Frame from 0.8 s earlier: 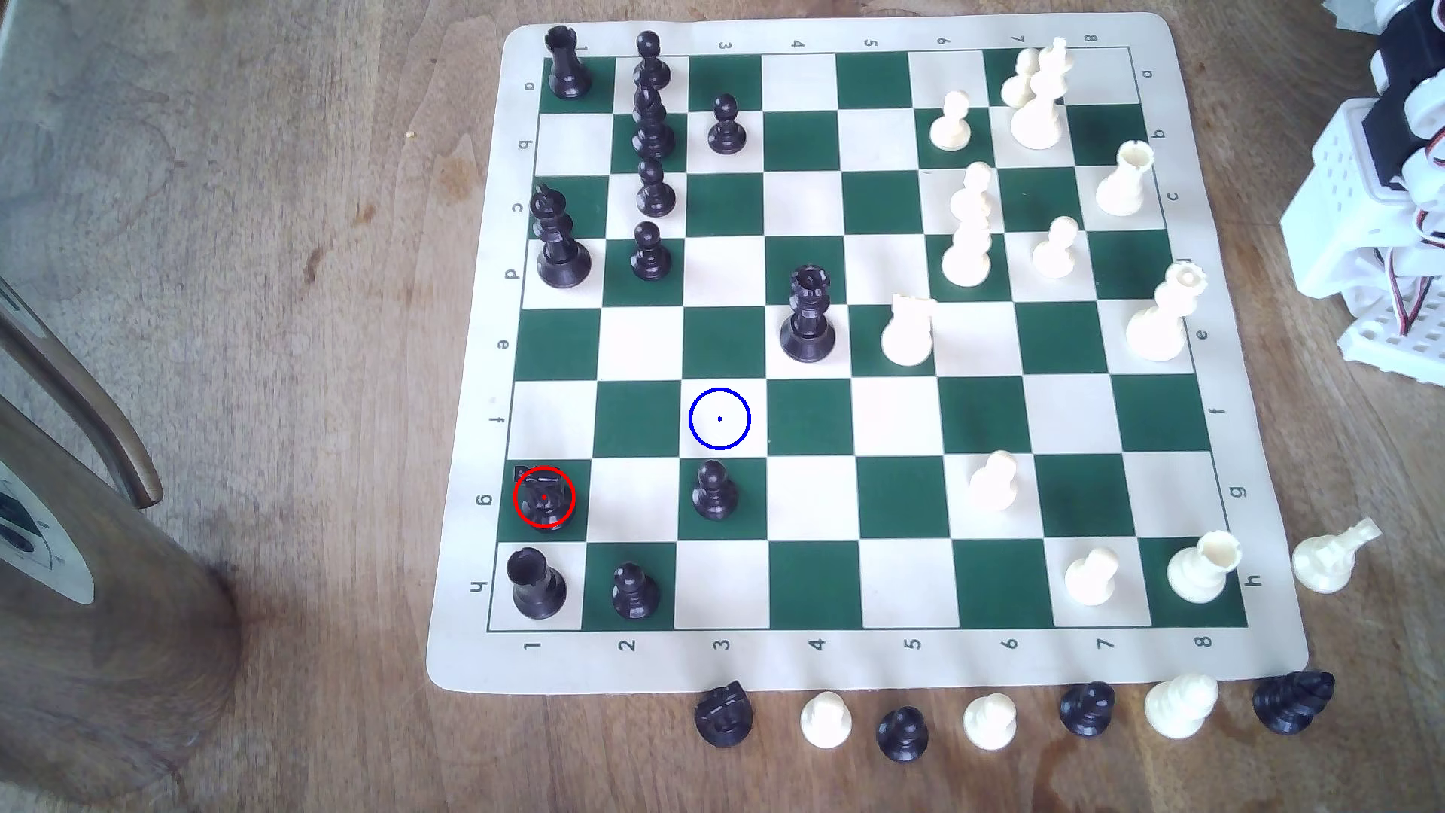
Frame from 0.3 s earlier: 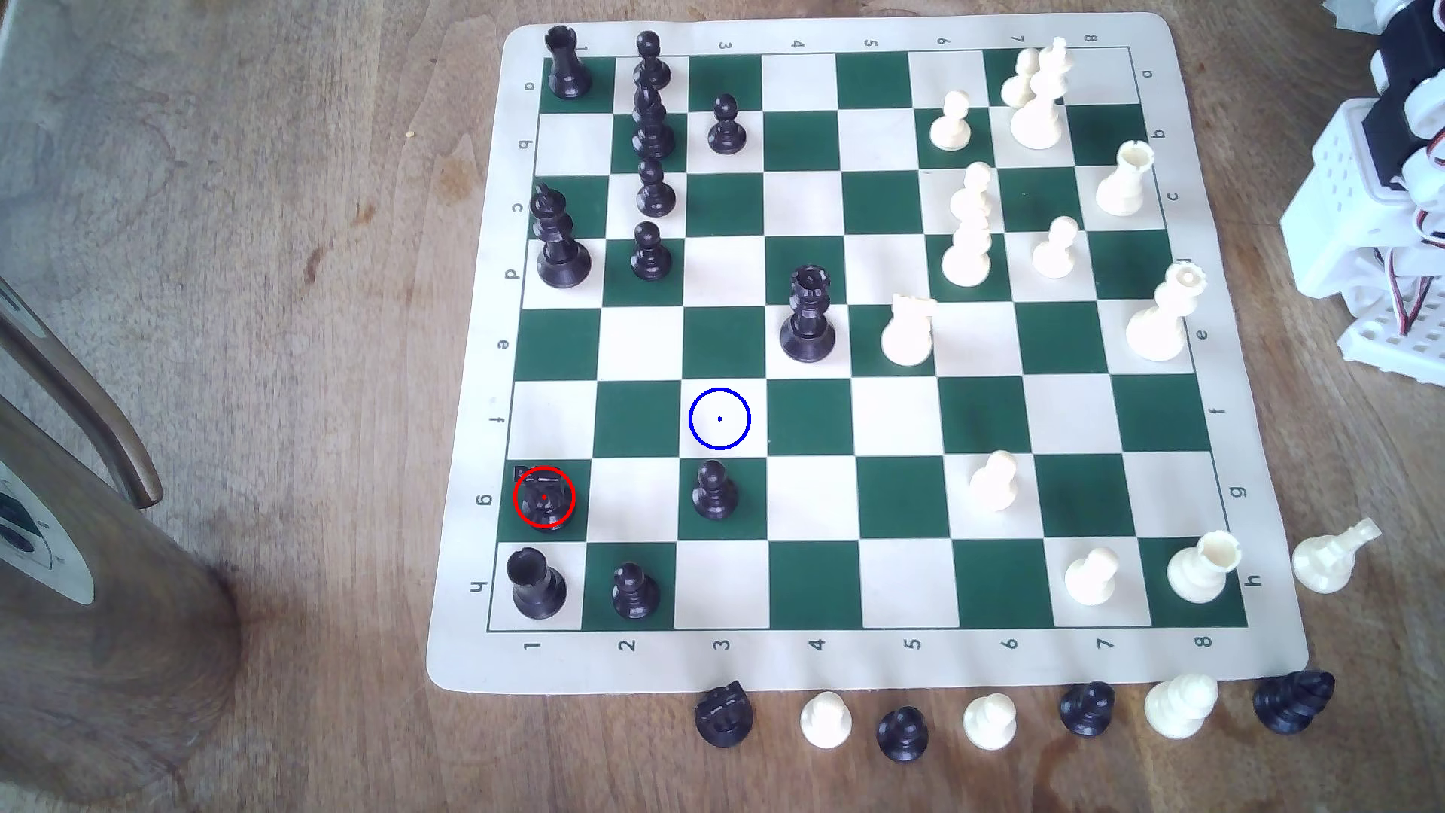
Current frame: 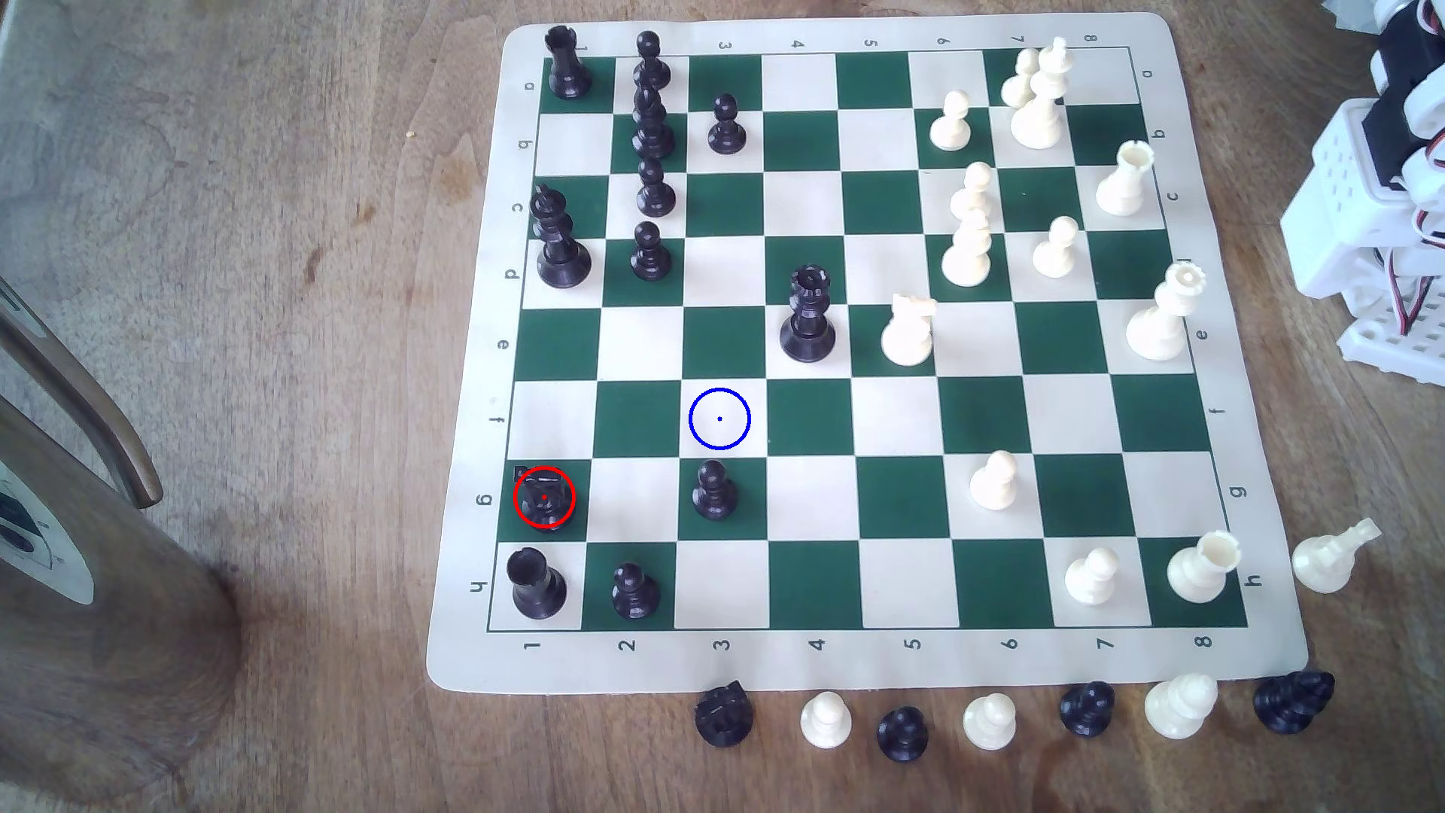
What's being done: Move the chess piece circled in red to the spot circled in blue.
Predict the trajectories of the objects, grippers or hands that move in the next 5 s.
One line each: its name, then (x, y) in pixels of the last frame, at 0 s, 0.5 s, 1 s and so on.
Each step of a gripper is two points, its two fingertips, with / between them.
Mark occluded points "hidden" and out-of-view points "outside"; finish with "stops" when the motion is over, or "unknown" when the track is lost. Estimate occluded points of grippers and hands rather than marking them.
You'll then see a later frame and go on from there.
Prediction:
black knight chess piece: (542, 495) (542, 495) (542, 495) (542, 495) (542, 495) (542, 495) (542, 495) (542, 495) (542, 495) (543, 482) (532, 406)
white gripper with orange tips: outside outside outside outside (703, 246)/(703, 322) (616, 322)/(619, 396) (562, 398)/(567, 469) (552, 442)/(558, 510) (536, 437)/(541, 500) (524, 428)/(528, 474) (513, 369)/(517, 392)

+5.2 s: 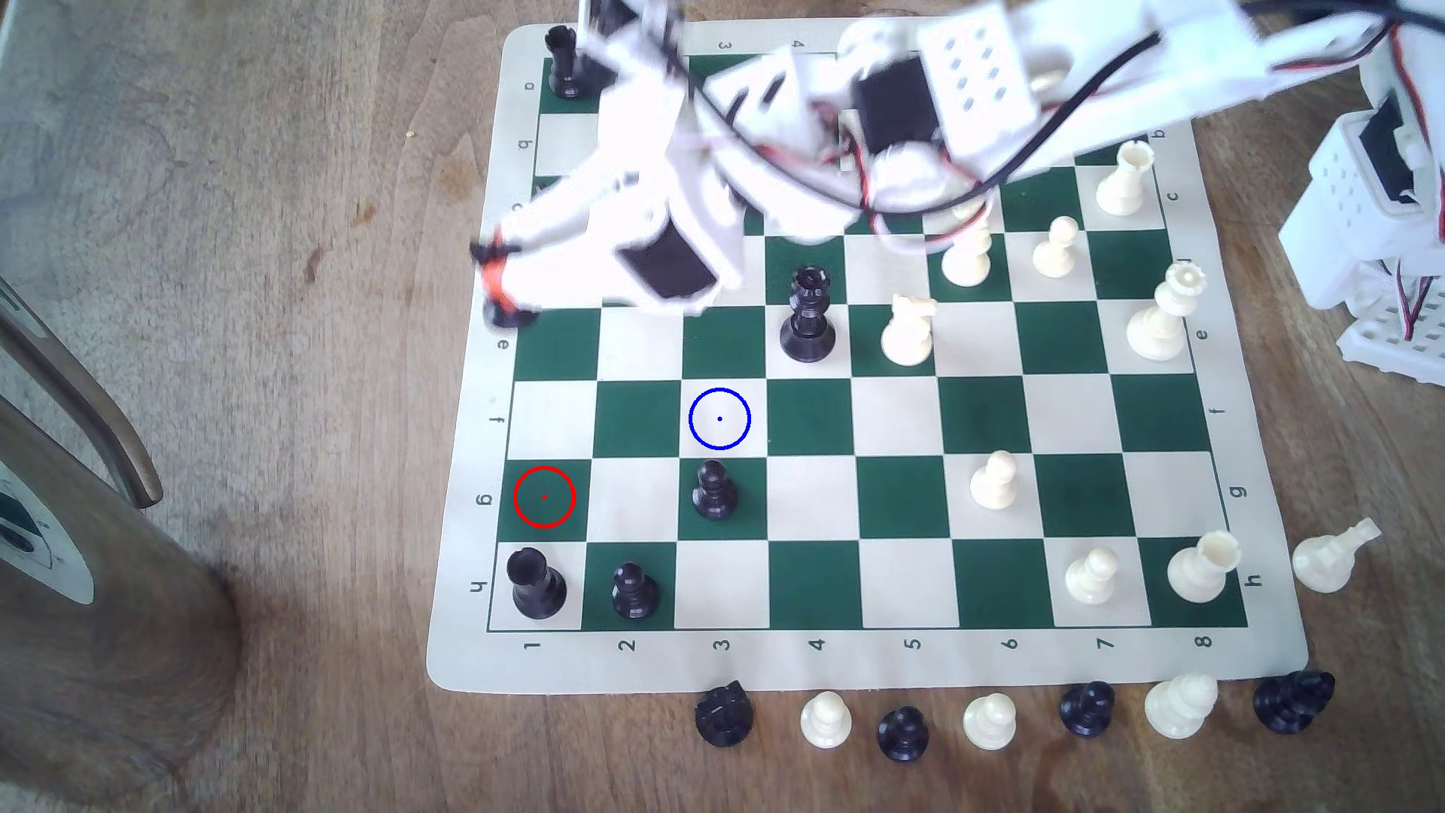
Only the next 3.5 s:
black knight chess piece: (503, 289) (622, 272) (686, 325) (715, 376) (734, 403) (729, 411) stops
white gripper with orange tips: (488, 251)/(490, 276) (608, 230)/(610, 257) (674, 291)/(675, 317) (702, 341)/(706, 366) (717, 370)/(722, 396) (711, 375)/(718, 407) (703, 376)/(710, 409) (686, 352)/(700, 413)

